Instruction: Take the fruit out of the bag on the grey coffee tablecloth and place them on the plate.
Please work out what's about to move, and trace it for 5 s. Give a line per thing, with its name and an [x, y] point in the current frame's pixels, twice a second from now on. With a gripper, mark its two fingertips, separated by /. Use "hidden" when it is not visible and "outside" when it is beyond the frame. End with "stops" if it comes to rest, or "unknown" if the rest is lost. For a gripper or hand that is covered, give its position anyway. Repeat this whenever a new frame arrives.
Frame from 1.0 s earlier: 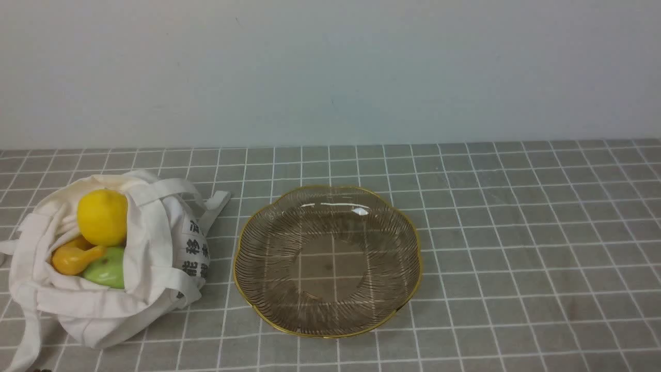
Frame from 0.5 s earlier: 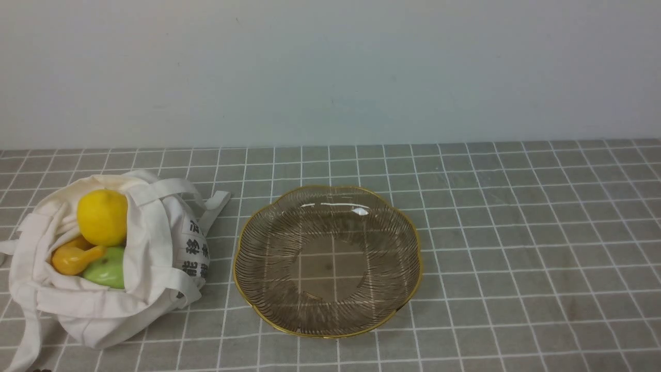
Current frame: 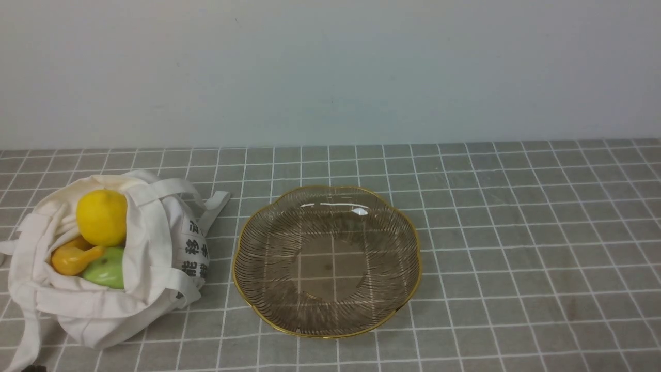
yellow lemon: [103, 217] [103, 217] [103, 217] [103, 217] [103, 217] [102, 218] [130, 219] [203, 219] [276, 219] [319, 249] [333, 259]
robot's left gripper: outside [4, 316]/[4, 316] outside [115, 260]/[115, 260] [78, 193]/[80, 192] [72, 203]/[121, 198] [83, 208]/[119, 206] [72, 184]/[111, 181] [234, 184]/[266, 191] [300, 240]/[335, 253] [282, 179]/[312, 185]

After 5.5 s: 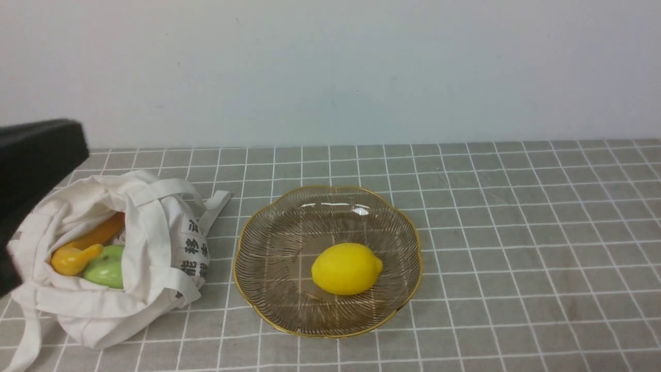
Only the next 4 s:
robot's left gripper: [89, 130]/[89, 130] outside outside [31, 369]/[31, 369] outside stops

